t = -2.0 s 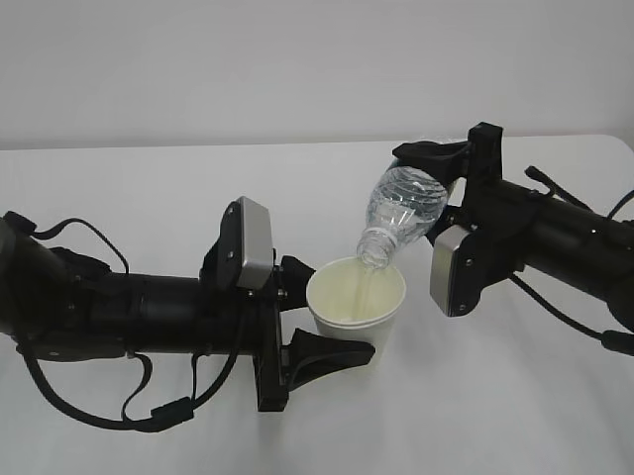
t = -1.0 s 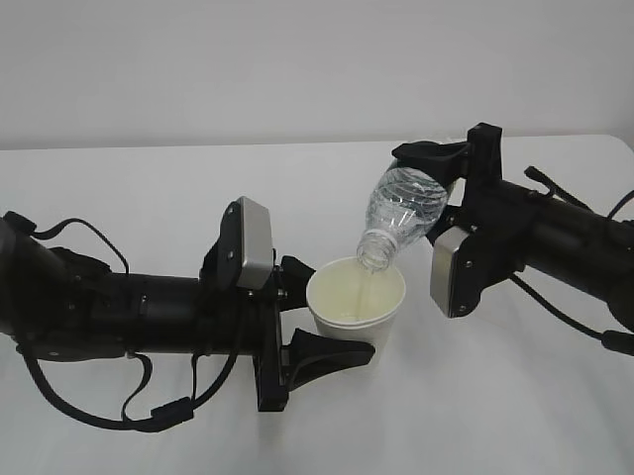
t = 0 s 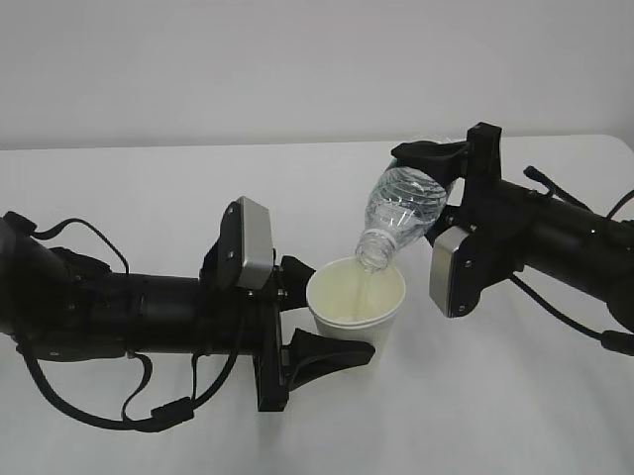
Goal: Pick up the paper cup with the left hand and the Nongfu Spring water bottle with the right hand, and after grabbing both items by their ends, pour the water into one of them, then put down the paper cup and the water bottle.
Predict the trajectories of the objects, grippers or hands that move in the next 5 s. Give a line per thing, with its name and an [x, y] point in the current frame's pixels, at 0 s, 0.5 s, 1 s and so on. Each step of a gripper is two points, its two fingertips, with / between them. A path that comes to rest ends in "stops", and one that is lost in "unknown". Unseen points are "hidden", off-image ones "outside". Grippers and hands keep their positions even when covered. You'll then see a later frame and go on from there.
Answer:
robot's left gripper: [356, 302]/[368, 348] [356, 302]/[368, 348] [356, 299]/[368, 345] [355, 297]/[368, 342] [355, 297]/[368, 342] [355, 297]/[368, 342] [353, 306]/[365, 352] [352, 311]/[364, 356] stops

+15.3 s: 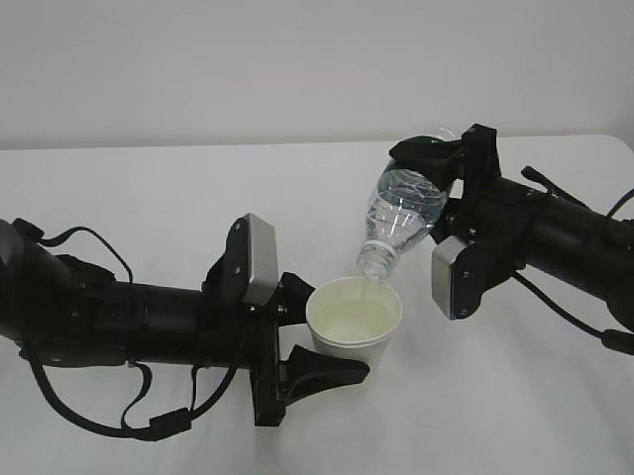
white paper cup: [354, 330] [354, 329] [354, 327] [354, 326] [355, 324] [354, 320] [354, 317] [354, 317] [354, 317] [354, 315] [350, 304]
clear plastic water bottle: [408, 198] [407, 197] [405, 194] [402, 191] [409, 180] [419, 165] [432, 150] [449, 139] [470, 127] [494, 118] [506, 122]
robot's left gripper: [353, 320]/[363, 366] [354, 317]/[365, 364] [353, 316]/[365, 363] [354, 316]/[365, 362] [355, 314]/[366, 360] [355, 308]/[368, 353] [355, 307]/[368, 351] [355, 306]/[368, 351] stops
robot's right gripper: [400, 191]/[397, 155] [400, 191]/[397, 155] [388, 194]/[387, 156] [391, 190]/[396, 149] [393, 186]/[406, 143] [396, 180]/[418, 138] [402, 171]/[431, 134] [409, 167]/[442, 136] [436, 150]/[474, 128] [454, 144]/[494, 127] [477, 147]/[519, 137]

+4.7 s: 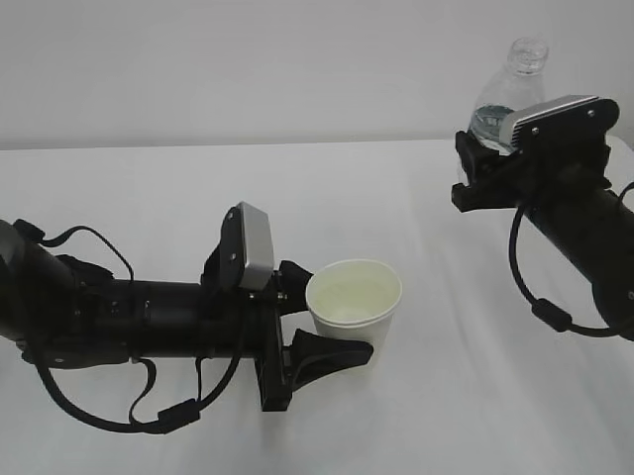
white paper cup: [354, 314] [349, 298] [344, 282] [336, 265] [320, 247] [303, 228] [273, 214] [223, 198] [173, 189] [137, 182] [100, 175]
clear plastic water bottle: [502, 116] [509, 126] [515, 136] [520, 143] stops
robot's left gripper: [354, 304]/[368, 348] [353, 299]/[367, 341] [347, 281]/[365, 320] [336, 258]/[358, 292] [319, 234]/[345, 263] [296, 222]/[326, 245] [265, 208]/[295, 229] [220, 193]/[250, 210] [165, 189]/[197, 201] [131, 182]/[165, 190] [96, 178]/[131, 181]
robot's right gripper: [461, 143]/[502, 128] [484, 150]/[526, 141] [481, 166]/[522, 157] [482, 170]/[524, 162] stops

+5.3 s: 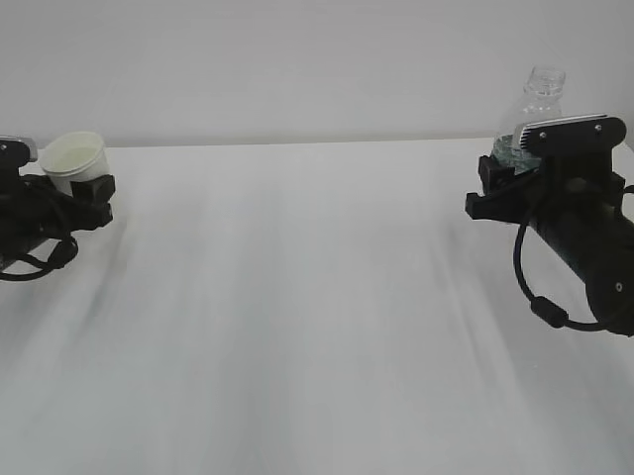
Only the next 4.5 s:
white paper cup: [77, 170] [76, 184] [74, 197] [73, 208] stops
clear plastic water bottle: [523, 142] [523, 142] [523, 142] [523, 142] [523, 142] [523, 142] [523, 142] [520, 146] [508, 165] [500, 178]
robot's left gripper: [72, 177]/[108, 179] [58, 190]/[94, 191] [63, 212]/[98, 212] [62, 213]/[106, 214] [59, 225]/[104, 225] [43, 249]/[90, 249] [87, 233]/[129, 246] [128, 239]/[168, 255] stops
robot's right gripper: [485, 168]/[527, 161] [485, 168]/[527, 161] [485, 168]/[527, 161] [485, 168]/[527, 161] [485, 168]/[527, 161] [485, 168]/[527, 161] [485, 169]/[527, 161] [485, 169]/[527, 161] [474, 189]/[513, 182] [468, 202]/[505, 195]

